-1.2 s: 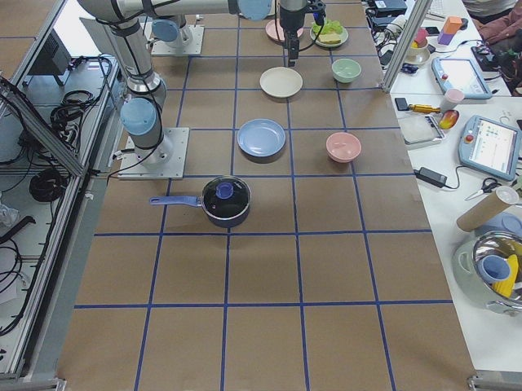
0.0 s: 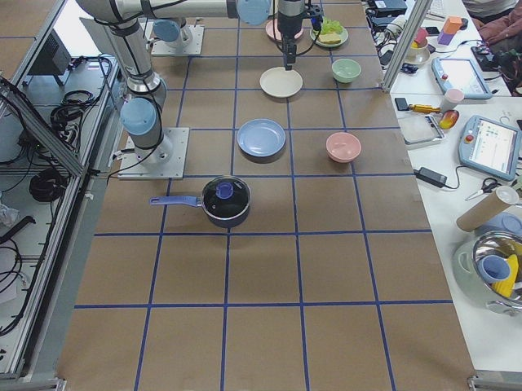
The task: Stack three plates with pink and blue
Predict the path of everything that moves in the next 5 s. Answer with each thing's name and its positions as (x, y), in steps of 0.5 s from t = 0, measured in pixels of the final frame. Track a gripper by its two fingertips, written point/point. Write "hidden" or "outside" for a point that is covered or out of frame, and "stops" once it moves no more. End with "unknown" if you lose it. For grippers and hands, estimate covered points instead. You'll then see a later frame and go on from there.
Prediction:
blue plate: (261, 137) (261, 137) (261, 137) (261, 137) (261, 138) (264, 137) (269, 135) (274, 133) (277, 131) (279, 127) (279, 106)
pink plate: (284, 29) (284, 29) (284, 29) (284, 30) (286, 31) (287, 40) (286, 56) (284, 71) (283, 76) (281, 79) (281, 80)
left gripper: (288, 70)/(289, 67) (284, 102)/(285, 99) (276, 134)/(278, 129) (266, 158)/(267, 152) (265, 160)/(266, 155) (268, 159)/(269, 155) (273, 156)/(274, 153) (277, 153)/(278, 150) (280, 151)/(281, 147) (281, 146)/(282, 143) (279, 122)/(280, 119)
right gripper: outside outside (288, 28)/(289, 32) (285, 38)/(286, 41) (286, 38)/(287, 41) (288, 48)/(289, 50) (291, 65)/(292, 68) (289, 79)/(290, 82) (289, 83)/(290, 87) (289, 85)/(290, 89) outside

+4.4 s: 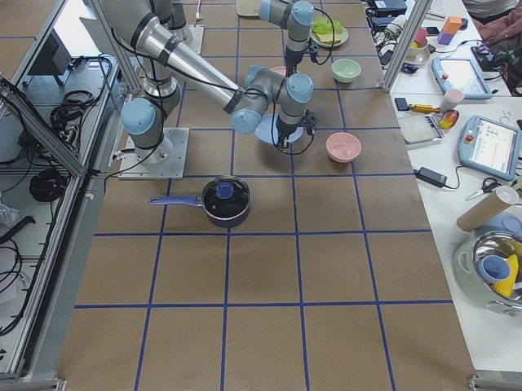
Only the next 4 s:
blue plate: (279, 129) (279, 109) (279, 88) (280, 78) stops
left gripper: (281, 149)/(282, 146) (279, 126)/(280, 122) (277, 102)/(278, 99) (282, 92)/(282, 88) (291, 92)/(291, 88) (293, 82)/(294, 78) (294, 76)/(295, 72) stops

